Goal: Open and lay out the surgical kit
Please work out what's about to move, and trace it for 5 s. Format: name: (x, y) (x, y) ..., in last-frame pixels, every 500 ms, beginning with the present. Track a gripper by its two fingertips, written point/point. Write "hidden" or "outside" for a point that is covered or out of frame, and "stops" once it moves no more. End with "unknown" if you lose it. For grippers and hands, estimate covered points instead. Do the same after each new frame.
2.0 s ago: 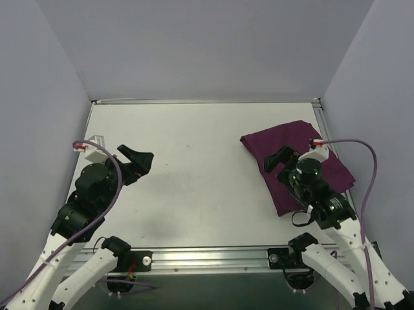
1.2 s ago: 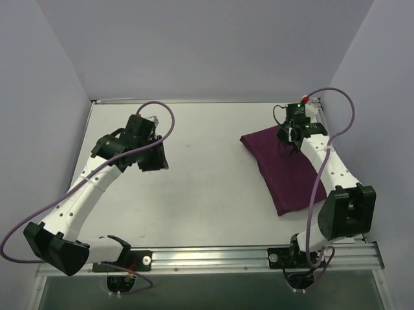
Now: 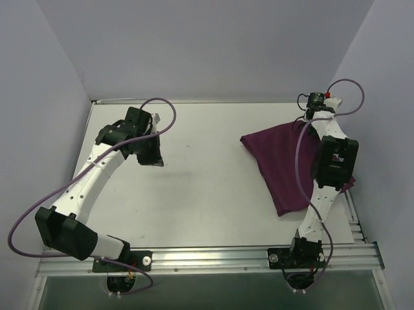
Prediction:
purple cloth wrap: (297, 165) (296, 166) (264, 169) (265, 171) (265, 171) (240, 164) (229, 158) (228, 153) stops
robot's left gripper: (163, 164)/(163, 164) (162, 164)/(162, 164) (165, 162)/(165, 162) (176, 156)/(176, 156) (178, 158)/(178, 158) (180, 163)/(180, 163) (183, 162)/(183, 162) (177, 153)/(181, 152) (160, 143)/(174, 141) (178, 149)/(192, 149) (188, 148)/(202, 149)
robot's right gripper: (324, 134)/(324, 134) (314, 133)/(314, 133) (261, 131)/(261, 131) (329, 131)/(330, 132) (317, 182)/(317, 182) (287, 171)/(287, 171) (270, 155)/(270, 155) (272, 150)/(276, 153) (278, 139)/(293, 150) (267, 167)/(277, 173) (270, 169)/(271, 170)

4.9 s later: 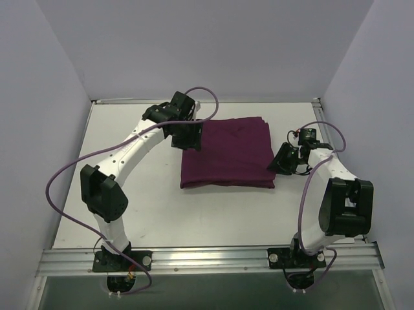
purple cloth wrap: (228, 153) (227, 153) (226, 154) (226, 154) (226, 154) (226, 154) (226, 154) (225, 152) (211, 149) (182, 155) (181, 156)
robot's left gripper: (187, 149)/(200, 150) (200, 147)/(214, 150) (206, 148)/(220, 152) (214, 153)/(227, 158) (231, 154)/(244, 163) (241, 157)/(255, 167) (247, 158)/(259, 167) (242, 155)/(242, 155) (121, 131)/(125, 129) (84, 171)/(105, 159) (99, 182)/(121, 171)
robot's right gripper: (269, 168)/(272, 170) (269, 167)/(269, 167) (267, 162)/(273, 166) (268, 172)/(269, 172) (263, 157)/(263, 157) (262, 156)/(262, 156) (261, 156)/(261, 156) (261, 147)/(269, 160) (253, 128)/(265, 136) (197, 153)/(211, 152) (186, 152)/(202, 152)

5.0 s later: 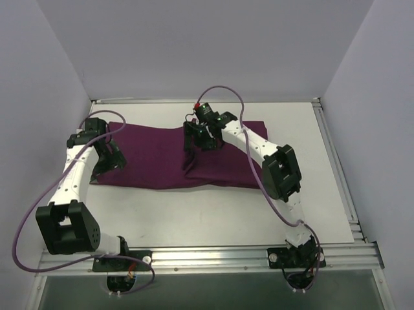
purple cloth wrap: (181, 156) (181, 156) (187, 156) (212, 156) (212, 158) (215, 157) (212, 151) (209, 149) stops
wire mesh instrument tray: hidden hidden hidden (225, 152) (225, 152) (224, 150) (219, 146) (215, 143) stops
robot's left gripper: (99, 182)/(121, 170) (102, 179)/(122, 169) (104, 178)/(124, 168) (107, 180)/(127, 170) (120, 171)/(121, 170) (134, 168)/(134, 168) (126, 165)/(126, 165) (121, 162)/(121, 162) (129, 165)/(129, 165) (128, 167)/(128, 166) (132, 163)/(132, 163)
robot's right gripper: (186, 151)/(201, 151) (191, 153)/(196, 153) (227, 138)/(227, 138) (333, 144)/(349, 150) (294, 142)/(294, 142) (275, 154)/(275, 154) (264, 141)/(264, 141) (269, 138)/(271, 139) (306, 139)/(306, 140) (323, 154)/(326, 156) (273, 112)/(283, 120)

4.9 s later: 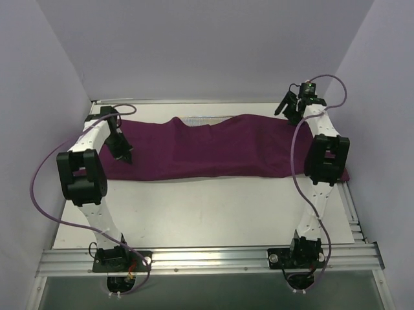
robot's left gripper: (132, 163)/(132, 163) (138, 165)/(139, 164) (138, 165)/(140, 164) (138, 165)/(140, 164) (136, 165)/(138, 163) (133, 158)/(140, 154) (146, 155)/(154, 147) (158, 146)/(166, 137) (160, 134)/(169, 125) (161, 130)/(170, 120) (161, 132)/(170, 119)
robot's right gripper: (277, 113)/(287, 120) (258, 112)/(268, 121) (247, 112)/(257, 121) (252, 118)/(253, 119) (254, 117)/(254, 117) (259, 114)/(259, 114) (259, 155)/(259, 155) (260, 170)/(260, 170) (259, 176)/(259, 176) stops

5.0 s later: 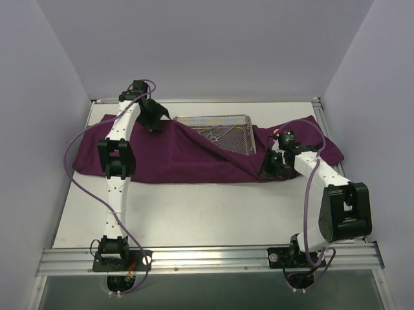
purple cloth wrap: (206, 153) (206, 154) (206, 155) (208, 162) (208, 168) stops
robot's left gripper: (161, 132)/(170, 119) (165, 128)/(166, 127) (155, 129)/(155, 129) (139, 186)/(139, 186) (131, 213)/(139, 209) (139, 161)/(139, 161) (132, 134)/(132, 134) (130, 144)/(130, 144) (126, 140)/(126, 140) (124, 149)/(124, 149) (128, 145)/(128, 145)
robot's right gripper: (259, 176)/(259, 176) (259, 177)/(259, 177) (262, 163)/(262, 163) (278, 181)/(278, 181) (279, 200)/(285, 204) (278, 132)/(283, 136) (294, 115)/(294, 115) (292, 128)/(292, 128) (310, 132)/(310, 132) (279, 126)/(279, 126) (281, 133)/(281, 133)

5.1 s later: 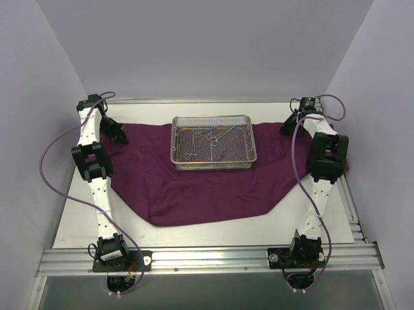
purple cloth wrap: (208, 169) (208, 165) stops
robot's left gripper: (128, 143)/(128, 143) (128, 132)/(128, 132) (118, 125)/(119, 122) (156, 130)/(156, 130) (166, 145)/(166, 145) (162, 137)/(162, 137) (149, 130)/(149, 130) (143, 134)/(145, 133) (136, 136)/(143, 133) (138, 145)/(145, 143) (140, 147)/(145, 145)
robot's right gripper: (281, 130)/(281, 130) (283, 118)/(283, 118) (281, 119)/(281, 119) (276, 126)/(276, 126) (268, 143)/(268, 143) (262, 136)/(262, 136) (261, 138)/(261, 138) (272, 148)/(272, 148) (275, 149)/(282, 154) (281, 145)/(289, 151) (285, 147)/(293, 153)

